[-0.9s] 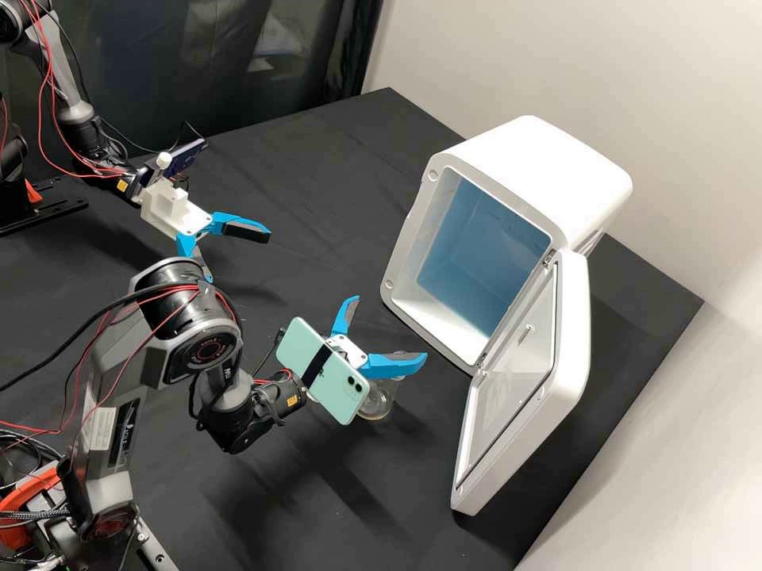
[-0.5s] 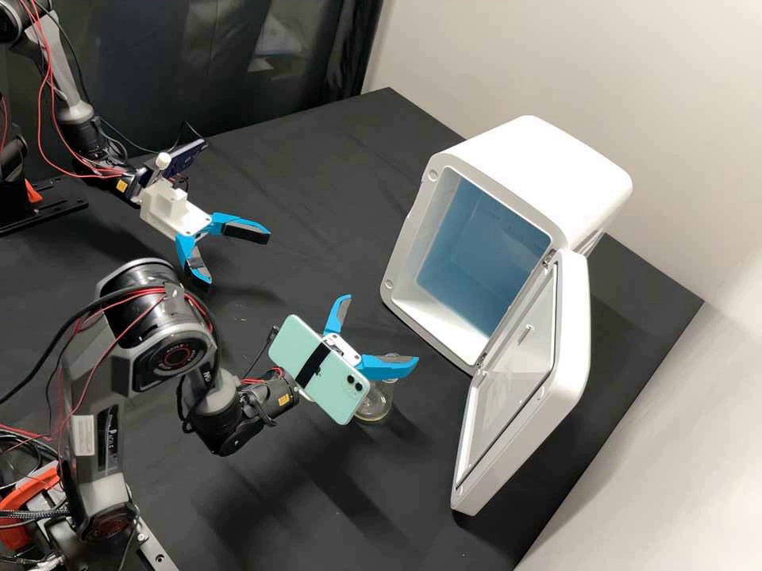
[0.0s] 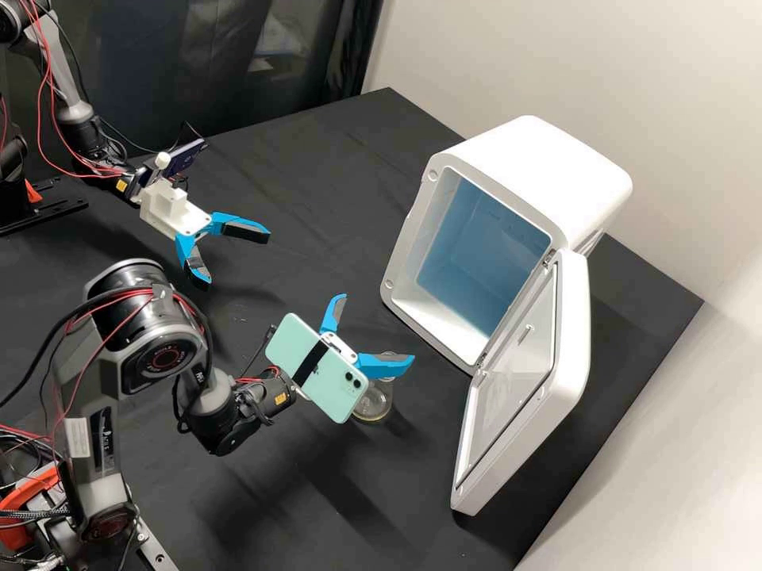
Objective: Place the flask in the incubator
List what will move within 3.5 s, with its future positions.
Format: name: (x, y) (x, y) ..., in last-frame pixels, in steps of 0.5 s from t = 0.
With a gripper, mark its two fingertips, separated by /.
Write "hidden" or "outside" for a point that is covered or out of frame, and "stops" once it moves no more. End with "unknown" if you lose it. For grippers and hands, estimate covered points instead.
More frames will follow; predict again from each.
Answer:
robot's right gripper: (406, 363)/(354, 311) (421, 369)/(369, 309) (392, 388)/(342, 333) (404, 414)/(359, 357) (404, 396)/(375, 360) (403, 396)/(374, 359) (402, 396)/(373, 360) (416, 382)/(387, 345)

